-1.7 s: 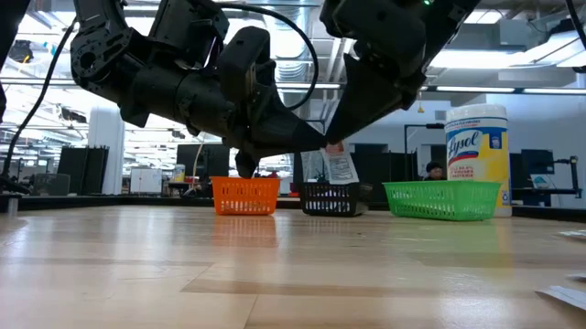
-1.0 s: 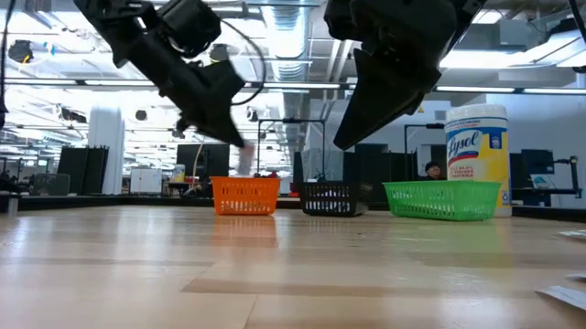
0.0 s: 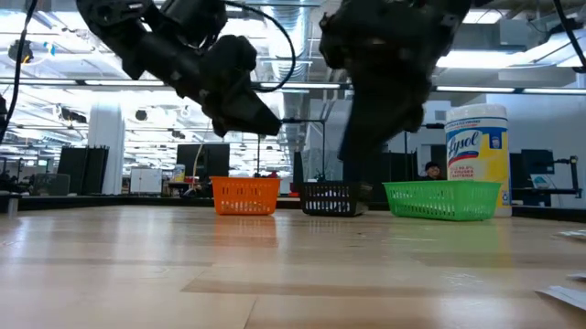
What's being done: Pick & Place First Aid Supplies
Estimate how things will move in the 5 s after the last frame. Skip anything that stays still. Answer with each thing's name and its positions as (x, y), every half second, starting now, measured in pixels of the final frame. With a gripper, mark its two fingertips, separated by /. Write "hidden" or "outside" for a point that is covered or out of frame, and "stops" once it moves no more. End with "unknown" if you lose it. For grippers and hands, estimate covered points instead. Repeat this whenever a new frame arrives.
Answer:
white packet with orange label: (583, 277) (583, 277) (583, 277) hidden (583, 275) (540, 250) (374, 188) (331, 180) (323, 183) (317, 186) (314, 185)
robot's left gripper: (278, 136)/(279, 130) (277, 128)/(277, 121) (277, 128)/(277, 121) (277, 128)/(277, 122) (277, 128)/(277, 122) (275, 120)/(274, 111) (290, 141)/(289, 129) (303, 178)/(306, 170) stops
robot's right gripper: (340, 158)/(345, 162) outside/(533, 198) outside outside outside (540, 227)/(539, 227) (372, 161)/(372, 161) (350, 168)/(350, 168) (364, 174)/(364, 174) (344, 173)/(344, 173) (337, 171)/(337, 171)

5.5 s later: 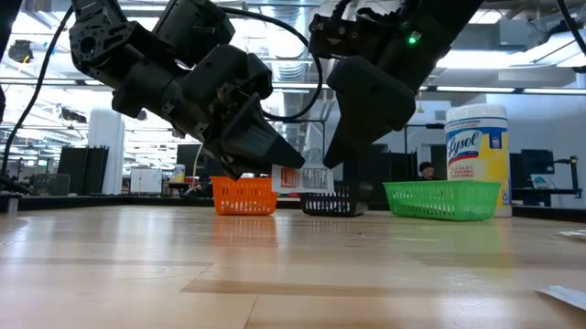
white packet with orange label: (303, 179) (300, 178) (287, 177) (261, 146) hidden hidden hidden hidden hidden hidden hidden
white wrapped bandage: (575, 298) (575, 298) (575, 298) (575, 298) (575, 298) (575, 298) (575, 298) (569, 296) (550, 291) (496, 218) (435, 129)
robot's left gripper: (302, 176)/(303, 169) (301, 176)/(301, 176) (291, 178)/(291, 178) (253, 158)/(253, 158) (252, 176)/(254, 174) (266, 160)/(269, 155) (269, 146)/(268, 138) stops
robot's right gripper: (328, 165)/(328, 165) (325, 164)/(325, 164) (333, 174)/(335, 171) (331, 176)/(333, 173) (325, 174)/(329, 170) (321, 171)/(325, 168) (424, 191)/(410, 197) outside outside (467, 231)/(466, 231) (419, 123)/(419, 123)

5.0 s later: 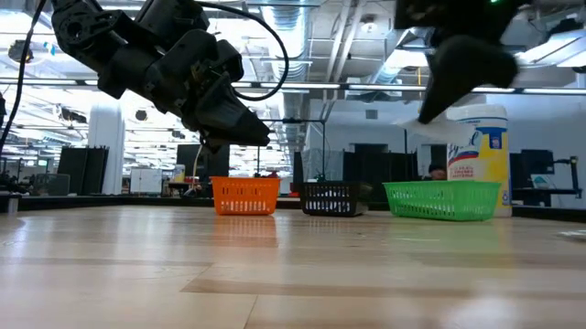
white wrapped bandage: (435, 129) (446, 161) hidden hidden hidden hidden hidden hidden hidden hidden hidden
bandage with green print: (579, 235) (579, 235) (579, 235) (579, 235) (579, 235) (581, 236) (575, 235) (564, 236) (563, 235) (551, 223) (507, 188)
robot's right gripper: (419, 123)/(419, 123) (437, 154)/(437, 154) (427, 173)/(428, 170) (463, 175)/(460, 170) outside/(580, 211) outside outside/(584, 237) (530, 198)/(530, 198) (558, 233)/(548, 226) (550, 239)/(549, 238) (520, 192)/(519, 192)

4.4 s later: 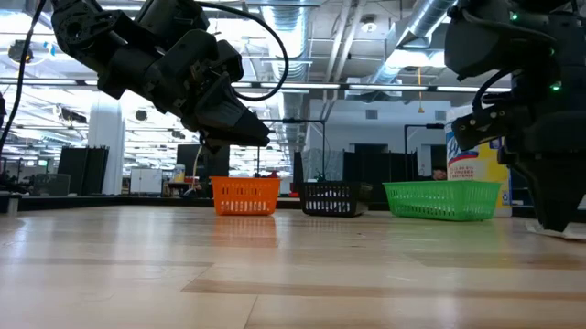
bandage with green print: (559, 230) (516, 195) (472, 161) hidden hidden hidden hidden hidden hidden hidden hidden
robot's right gripper: (553, 240)/(549, 237) (536, 212)/(536, 212) (468, 136)/(468, 136) (433, 148)/(433, 148) (440, 178)/(438, 176) (441, 165)/(439, 160) (488, 126)/(487, 128) outside outside outside outside

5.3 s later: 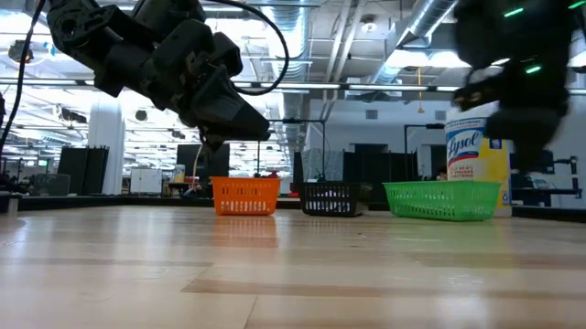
thin wrapped bandage: (526, 175) (443, 178) hidden hidden hidden hidden hidden hidden hidden hidden hidden
robot's left gripper: (269, 141)/(268, 132) (270, 139)/(269, 130) (270, 139)/(269, 130) (270, 139)/(269, 131) (269, 140)/(268, 131) (270, 139)/(268, 131) (270, 138)/(269, 130) (270, 138)/(269, 130) (273, 134)/(272, 125) (273, 121)/(269, 112) (274, 51)/(264, 37)
robot's right gripper: (528, 173)/(528, 172) (433, 173)/(433, 172) (428, 179)/(432, 176) (461, 179)/(467, 176) (529, 171)/(534, 173) outside outside outside (510, 184)/(510, 184) (330, 83)/(330, 83) (295, 39)/(295, 40)

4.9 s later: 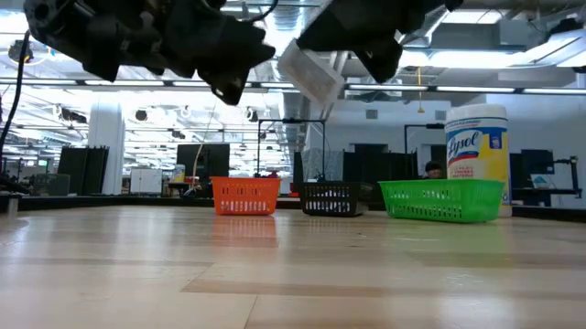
white printed sachet: (310, 74) (283, 53) (281, 76) (273, 133) (254, 174) hidden hidden hidden hidden hidden hidden
robot's left gripper: (274, 58)/(265, 44) (275, 48)/(266, 34) (278, 62)/(278, 61) (276, 125)/(276, 125) (253, 173)/(253, 172) (241, 178)/(247, 176) (279, 136)/(281, 131) stops
robot's right gripper: (302, 51)/(302, 51) (278, 24)/(278, 25) (282, 51)/(282, 51) (350, 127)/(350, 127) (352, 133)/(352, 133) (351, 133)/(351, 133) (338, 133)/(338, 133) (415, 156)/(411, 161) outside outside outside

